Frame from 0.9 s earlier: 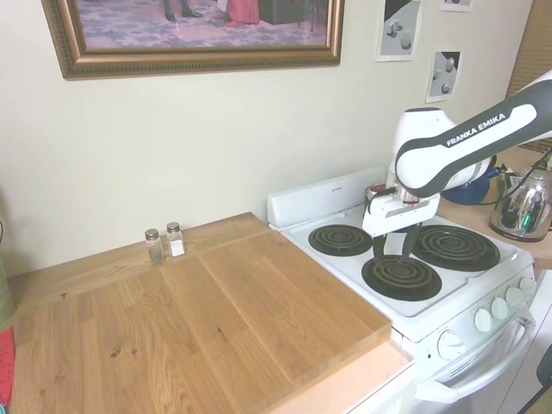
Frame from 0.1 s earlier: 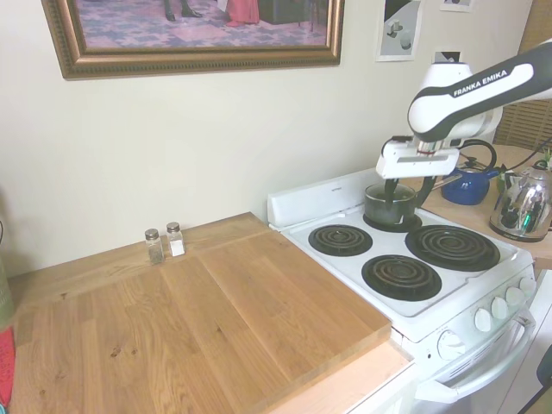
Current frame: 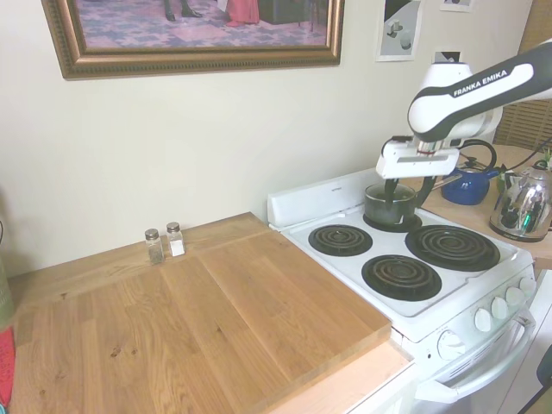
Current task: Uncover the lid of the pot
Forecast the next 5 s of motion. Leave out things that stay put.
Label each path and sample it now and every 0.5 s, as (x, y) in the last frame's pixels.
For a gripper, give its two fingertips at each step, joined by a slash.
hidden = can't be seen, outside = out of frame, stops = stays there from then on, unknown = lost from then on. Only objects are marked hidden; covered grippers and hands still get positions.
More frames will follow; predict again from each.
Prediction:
glass pot lid with metal handle: (390, 191) (390, 191) (390, 191) (390, 191) (390, 191) (390, 190) (392, 184) (389, 179) (341, 205) (300, 228) (282, 249)
robot gripper: (389, 207)/(417, 206) (388, 180)/(415, 182) (387, 177)/(410, 180) (387, 179)/(405, 181) (389, 182)/(398, 182) (391, 181)/(396, 181) (394, 174)/(398, 173) (387, 165)/(393, 164) (338, 190)/(343, 188) (296, 213)/(301, 210) (279, 234)/(284, 231)

